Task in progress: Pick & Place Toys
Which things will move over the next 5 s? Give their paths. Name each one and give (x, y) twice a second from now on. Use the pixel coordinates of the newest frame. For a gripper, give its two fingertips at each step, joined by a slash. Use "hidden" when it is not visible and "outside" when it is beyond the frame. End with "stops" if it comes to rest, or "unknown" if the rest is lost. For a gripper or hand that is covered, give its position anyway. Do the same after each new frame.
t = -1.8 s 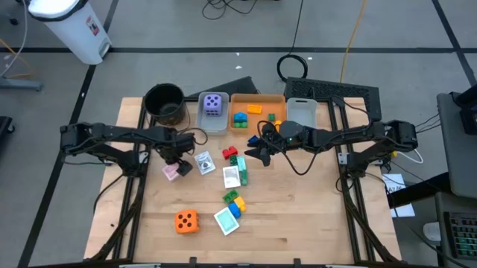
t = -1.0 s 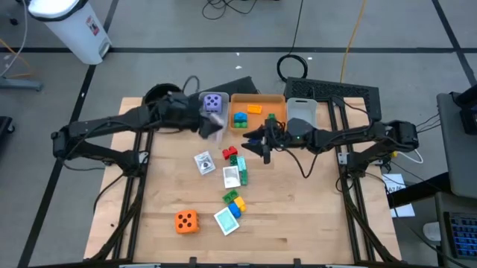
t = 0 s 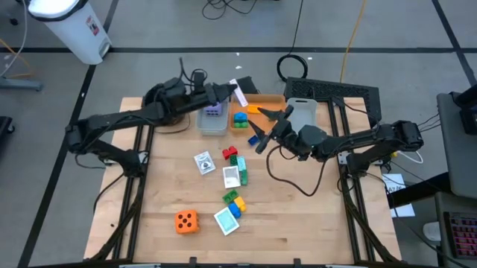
pink card box: (238, 92) (250, 99) (250, 100) (250, 99) (250, 97) (255, 92) (272, 82) (290, 80) (295, 90) (294, 105) hidden
robot's left gripper: (236, 88)/(237, 85) (248, 95)/(248, 91) (249, 96)/(249, 92) (249, 97)/(249, 93) (249, 99)/(249, 95) (247, 93)/(247, 92) (244, 87)/(241, 89) (241, 96)/(234, 97) (240, 115)/(230, 117) (239, 122)/(228, 125) (243, 111)/(234, 115)
robot's right gripper: (249, 120)/(257, 109) (251, 114)/(260, 104) (250, 113)/(258, 104) (253, 109)/(256, 107) (254, 108)/(256, 106) (257, 105)/(259, 103) (276, 92)/(278, 91) (293, 94)/(295, 93) (303, 101)/(305, 101) (297, 116)/(299, 115) (308, 123)/(310, 122)

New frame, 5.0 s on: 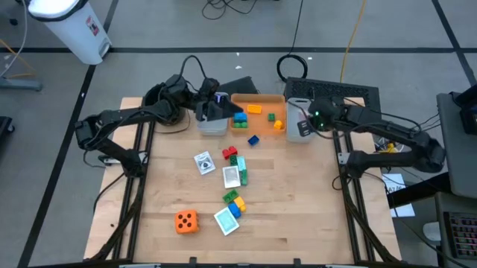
pink card box: hidden (316, 121) (313, 113) stops
robot's right gripper: (308, 123)/(310, 122) (309, 120)/(311, 120) (312, 113)/(314, 113) (310, 112)/(312, 112) (313, 109)/(315, 109) (314, 111)/(316, 111) (314, 110)/(315, 110) (313, 110)/(316, 110) (312, 110)/(317, 110) (313, 110)/(317, 110) (304, 94)/(308, 94)

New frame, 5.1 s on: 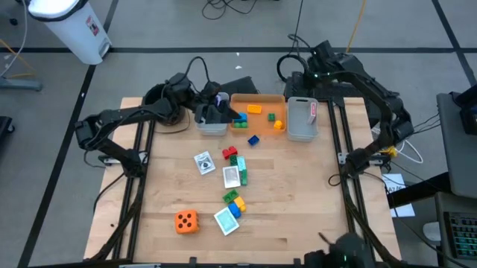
robot's left gripper: (240, 118)/(232, 121) (235, 124)/(229, 127) (217, 144)/(219, 154) (202, 151)/(207, 164) (216, 151)/(224, 163) (208, 164)/(221, 171) (209, 165)/(223, 171) (217, 147)/(228, 156) stops
robot's right gripper: (296, 87)/(300, 88) (255, 80)/(258, 78) (243, 122)/(245, 120) (243, 143)/(245, 141) (246, 162)/(247, 159) (252, 167)/(252, 164) (258, 171)/(259, 165) (258, 172)/(260, 163) (258, 172)/(260, 163) (257, 169)/(260, 161) (257, 168)/(260, 159)

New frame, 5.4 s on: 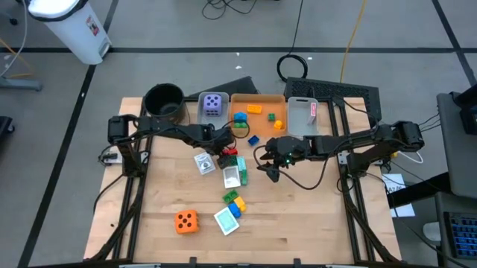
robot's left gripper: (220, 148)/(227, 158) (222, 151)/(225, 155) (224, 153)/(224, 153) (223, 154)/(226, 157) (222, 153)/(227, 161) (230, 140)/(233, 150) (231, 145)/(230, 156) stops

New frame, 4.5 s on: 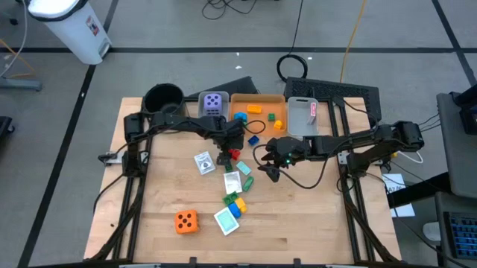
red toy block: (233, 153) (235, 152) (235, 150) (239, 148) (244, 145) (250, 142) (256, 134) (259, 136) (261, 142) (262, 139) (264, 137)
robot's left gripper: (232, 146)/(231, 157) (232, 148)/(231, 156) (231, 150)/(231, 152) (237, 149)/(237, 150) (237, 150)/(237, 151) (247, 150)/(247, 150) (254, 138)/(254, 137) (256, 144)/(256, 144) (259, 149)/(259, 148) (261, 144)/(261, 144) (264, 143)/(264, 142)
robot's right gripper: (258, 168)/(261, 160) (258, 168)/(261, 160) (258, 168)/(261, 160) (258, 168)/(261, 160) (259, 168)/(261, 159) (263, 149)/(265, 139) (270, 136)/(276, 124) (265, 142)/(267, 133) (259, 139)/(260, 131) (261, 133)/(263, 129) (262, 132)/(264, 128)

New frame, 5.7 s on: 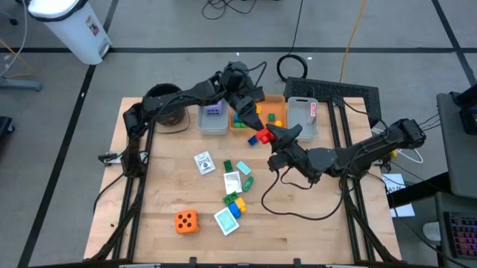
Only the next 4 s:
red toy block: (265, 135) (273, 114) (282, 94) (271, 79) (263, 84) (264, 94) (266, 100) (268, 104) (268, 105)
robot's left gripper: (263, 132)/(263, 128) (259, 107)/(258, 103) (259, 93)/(253, 90) (240, 75)/(230, 76) (231, 72)/(219, 76) (233, 55)/(223, 61) (233, 57)/(234, 65) (228, 58)/(229, 67) (229, 68)/(230, 76)
robot's right gripper: (264, 131)/(266, 127) (273, 123)/(276, 118) (283, 91)/(288, 86) (269, 77)/(273, 71) (260, 91)/(263, 86) (269, 102)/(271, 98) (271, 106)/(272, 101) (271, 111)/(272, 107) (271, 111)/(273, 106)

